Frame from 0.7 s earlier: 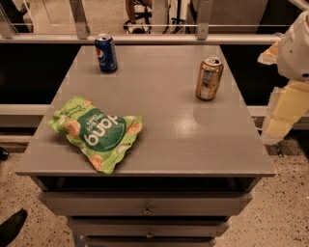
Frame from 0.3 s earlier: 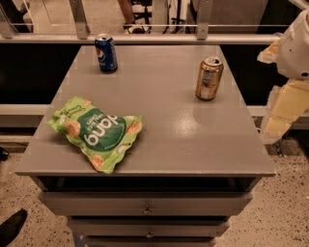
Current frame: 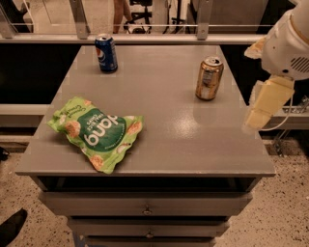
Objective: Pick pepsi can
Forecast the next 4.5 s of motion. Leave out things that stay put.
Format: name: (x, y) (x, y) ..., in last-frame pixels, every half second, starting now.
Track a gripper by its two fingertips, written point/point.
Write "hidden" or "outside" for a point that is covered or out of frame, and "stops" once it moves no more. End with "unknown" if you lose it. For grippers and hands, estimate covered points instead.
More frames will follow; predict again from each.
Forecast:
robot gripper: (250, 130)/(246, 54) (203, 96)/(210, 33) (179, 81)/(190, 23) (166, 74)/(179, 20) (145, 75)/(164, 28) (123, 75)/(148, 37) (108, 71)/(133, 36) (99, 66)/(121, 36) (96, 61)/(111, 41) (96, 57)/(105, 46)

